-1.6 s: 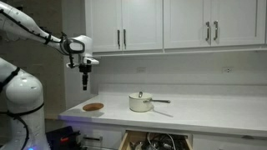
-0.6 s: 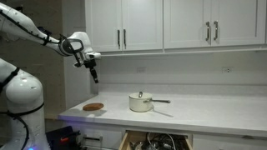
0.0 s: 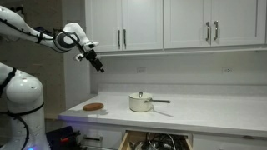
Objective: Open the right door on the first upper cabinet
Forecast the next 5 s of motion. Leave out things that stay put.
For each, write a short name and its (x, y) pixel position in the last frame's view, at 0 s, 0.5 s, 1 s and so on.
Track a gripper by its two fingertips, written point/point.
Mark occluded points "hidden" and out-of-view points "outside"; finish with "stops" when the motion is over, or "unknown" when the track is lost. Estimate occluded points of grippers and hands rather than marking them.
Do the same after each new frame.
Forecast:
gripper: (103, 72)/(99, 71) (103, 63)/(94, 63) (105, 56)/(95, 57) (110, 50)/(101, 53) (115, 44)/(106, 47) (119, 40)/(111, 42) (123, 37)/(115, 39) (125, 36)/(117, 38) (128, 35)/(120, 37) (131, 36)/(123, 38) (130, 36)/(125, 37)

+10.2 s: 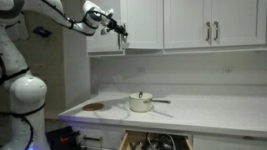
white cabinet door with metal handle: (142, 24) (143, 24) (144, 23) (144, 23) (144, 23) (145, 23) (146, 23) (151, 22) (156, 22) (160, 22) (164, 21)
gripper: (128, 35)/(126, 35) (129, 35)/(128, 35) (135, 34)/(132, 34) (136, 34)/(133, 34) (134, 34)/(131, 34) (133, 35)/(131, 35) (136, 33)/(134, 33) (147, 34)/(146, 33) (156, 37)/(156, 36) (143, 44)/(144, 43) (120, 55)/(121, 55)

